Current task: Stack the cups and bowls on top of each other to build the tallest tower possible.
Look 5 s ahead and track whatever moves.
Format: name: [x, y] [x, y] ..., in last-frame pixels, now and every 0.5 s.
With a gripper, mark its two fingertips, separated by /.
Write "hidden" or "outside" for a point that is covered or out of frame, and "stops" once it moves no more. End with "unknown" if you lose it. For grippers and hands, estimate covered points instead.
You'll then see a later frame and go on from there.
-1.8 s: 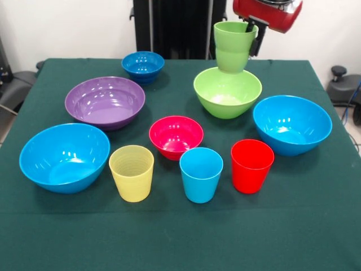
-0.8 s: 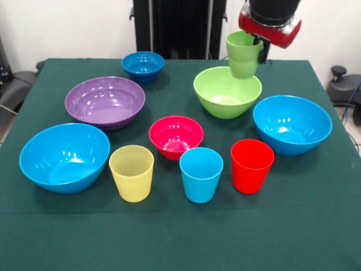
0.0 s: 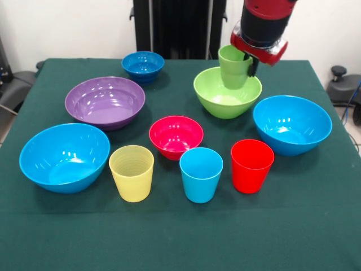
green cup: [235, 66] [228, 67] [217, 71] [211, 74] [211, 75] [213, 74] [219, 72] [232, 71] [242, 70] [239, 72] [238, 72]
gripper: [248, 75]/[248, 75] [241, 77]/[241, 77] [230, 82]/[230, 82] [224, 85]/[224, 85] [224, 85]/[224, 85] [225, 84]/[225, 84] [231, 82]/[231, 82] [244, 81]/[244, 81] [255, 80]/[255, 80] [252, 81]/[252, 81] [251, 82]/[251, 82]

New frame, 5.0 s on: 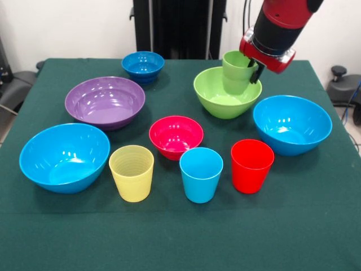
green cup: [238, 72] [234, 72] [231, 67] [225, 60] [226, 60] [227, 66] [227, 67] [222, 67] [217, 75] [218, 80] [217, 80]
gripper: [251, 81]/[251, 81] [248, 82]/[248, 82] [246, 79]/[246, 79] [239, 71]/[239, 71] [239, 69]/[239, 69] [241, 76]/[241, 76] [241, 76]/[241, 76] [236, 75]/[236, 75] [229, 82]/[229, 82] [230, 88]/[230, 88] [229, 88]/[229, 88]

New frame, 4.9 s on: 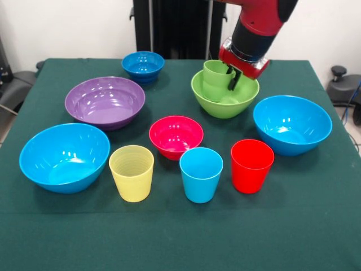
green cup: [217, 80] [218, 82] [219, 83] [222, 85] [225, 88] [226, 88] [226, 88] [224, 90] stops
gripper: [229, 88]/[229, 88] [230, 90]/[230, 90] [230, 91]/[230, 91] [234, 94]/[234, 94] [238, 97]/[238, 97] [237, 97]/[237, 97] [237, 97]/[237, 97] [244, 101]/[230, 93] stops

